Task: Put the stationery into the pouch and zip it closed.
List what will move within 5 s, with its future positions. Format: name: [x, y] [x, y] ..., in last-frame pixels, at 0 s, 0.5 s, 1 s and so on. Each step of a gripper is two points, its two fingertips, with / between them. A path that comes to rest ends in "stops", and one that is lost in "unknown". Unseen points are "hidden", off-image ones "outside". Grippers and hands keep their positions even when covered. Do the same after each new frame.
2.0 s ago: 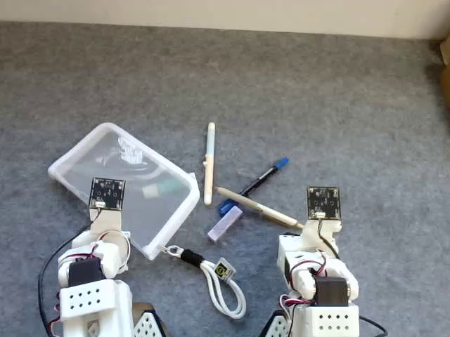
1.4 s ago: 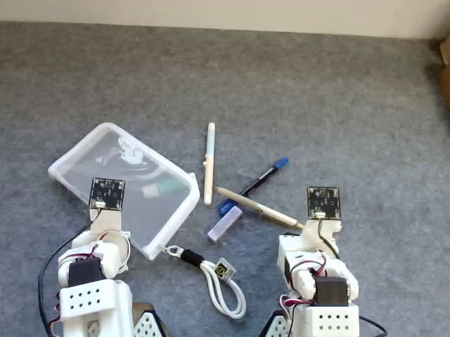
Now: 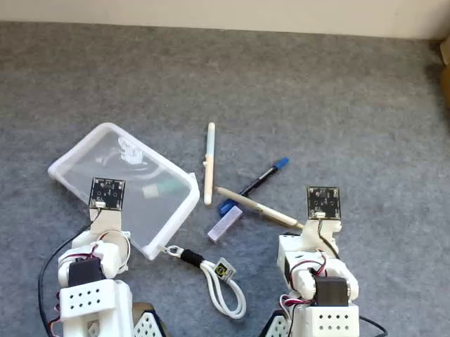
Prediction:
left gripper: [117, 232]/[124, 233] [119, 231]/[126, 232] [121, 230]/[128, 231] [113, 234]/[120, 234] [104, 236]/[111, 235] [104, 236]/[111, 235] [90, 236]/[97, 234] stops
right gripper: [292, 235]/[300, 235] [291, 236]/[298, 235] [281, 238]/[288, 237] [281, 238]/[288, 237] [278, 213]/[283, 209] [266, 209]/[271, 205] [224, 240]/[233, 232] [198, 256]/[213, 240] [195, 256]/[208, 242] [192, 257]/[204, 244] [188, 258]/[199, 246]

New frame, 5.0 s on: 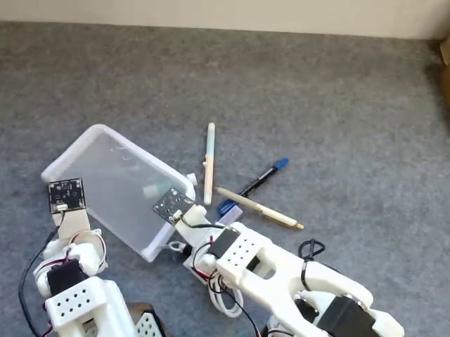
translucent white zipper pouch: [119, 192] [121, 185] [123, 178] [139, 166] [146, 167] [151, 167] [155, 167] [156, 174] [157, 182] [157, 188] [151, 187]
left gripper: [86, 237]/[94, 235] [85, 235]/[92, 234] [83, 234]/[90, 233] [84, 218]/[93, 218] [83, 200]/[116, 196] [87, 194]/[138, 192] [94, 198]/[154, 199] [105, 201]/[163, 206] [116, 204]/[172, 213] [125, 207]/[177, 218] [127, 209]/[167, 216]
right gripper: [188, 258]/[199, 246] [190, 241]/[198, 232] [191, 224]/[198, 217] [204, 204]/[211, 197] [211, 203]/[218, 196] [212, 198]/[220, 191] [211, 191]/[220, 184] [205, 199]/[214, 192] [199, 208]/[208, 200] [196, 215]/[204, 207] [200, 221]/[208, 213]

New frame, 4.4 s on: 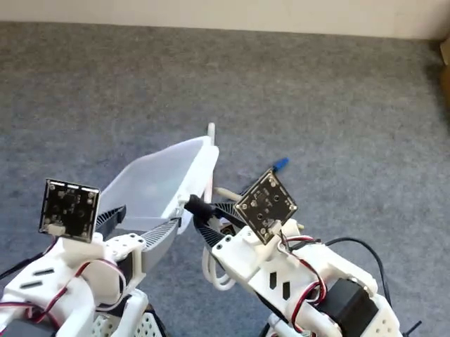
translucent white zipper pouch: [158, 188] [152, 187] [146, 187] [139, 186] [147, 183] [153, 183] stops
left gripper: [124, 206]/[179, 218] [127, 209]/[169, 216] [129, 211]/[159, 214] [131, 213]/[149, 212] [134, 217]/[141, 218] [129, 218]/[135, 220] [125, 218]/[131, 219] [122, 217]/[127, 218] [118, 216]/[124, 217] [116, 215]/[121, 217] [115, 215]/[120, 216]
right gripper: [195, 214]/[203, 206] [199, 220]/[207, 212] [204, 226]/[211, 217] [208, 232]/[215, 223] [205, 236]/[212, 228] [205, 237]/[212, 230] [216, 233]/[224, 225] [231, 227]/[239, 220] [247, 220]/[255, 214] [261, 214]/[270, 208] [271, 216]/[281, 210]

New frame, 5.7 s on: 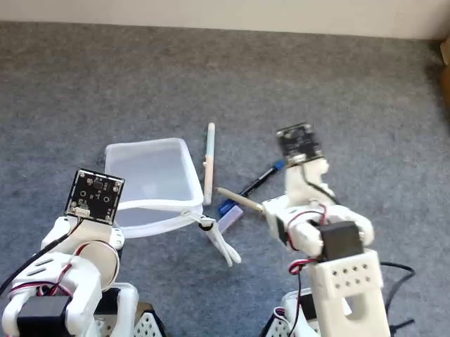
cream pen with gold tip: [259, 208] [259, 208] [259, 208] [259, 208] [258, 213] [257, 221] [257, 222] [257, 222] [256, 223] [254, 226] [252, 222]
right gripper: [267, 213]/[291, 207] [251, 209]/[277, 201] [250, 213]/[275, 202] [249, 213]/[273, 203] [253, 217]/[276, 208] [261, 223]/[283, 217] [254, 220]/[275, 212] [247, 222]/[268, 213] [242, 227]/[261, 217] [244, 225]/[257, 219] [246, 220]/[254, 216]

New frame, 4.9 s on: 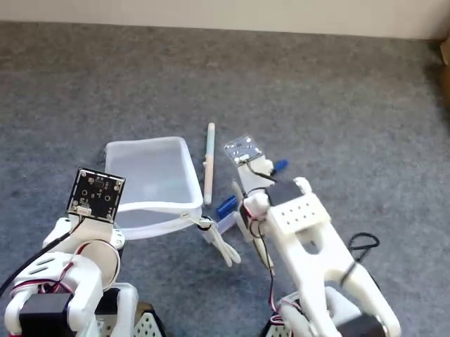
translucent white zipper pouch: [151, 187] [148, 187] [144, 179] [143, 175] [142, 173] [138, 170] [136, 156] [136, 153] [136, 153] [136, 154] [137, 158]
cream pen with gold tip: [253, 227] [250, 200] [240, 184] [217, 169] [202, 152] [166, 157] [151, 154] [146, 152] [141, 151] [137, 151] [141, 157]
left gripper: [110, 216]/[115, 218] [103, 212]/[109, 213] [97, 195]/[103, 197] [95, 186]/[101, 188] [94, 183]/[99, 185] [90, 173]/[96, 174] [89, 155]/[94, 156] stops
right gripper: [246, 223]/[254, 220] [247, 205]/[255, 201] [235, 185]/[245, 180] [210, 171]/[221, 164] [194, 150]/[207, 143] [158, 157]/[171, 147] [144, 155]/[157, 145] [138, 152]/[151, 142] [134, 148]/[145, 140] [131, 147]/[141, 139] [134, 158]/[146, 146]

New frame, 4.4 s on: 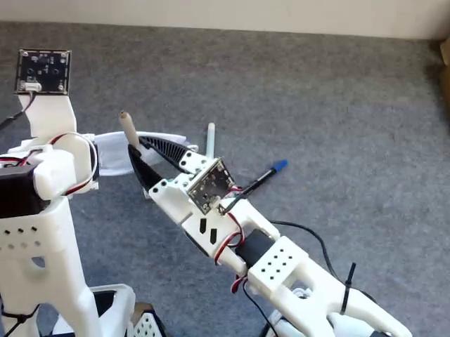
translucent white zipper pouch: [136, 154] [137, 157] [139, 161] [140, 164] [137, 159] [135, 154] stops
cream pen with gold tip: [136, 150] [141, 156] [145, 161] [149, 167] [149, 162] [148, 158] stops
right gripper: [130, 145]/[140, 138] [134, 156]/[145, 144] [137, 166]/[151, 151] [141, 176]/[156, 158] [170, 167]/[186, 150] [204, 154]/[223, 139] [245, 134]/[268, 127] [256, 144]/[277, 143] [265, 156]/[285, 160] [269, 168]/[287, 177] [265, 176]/[281, 187]

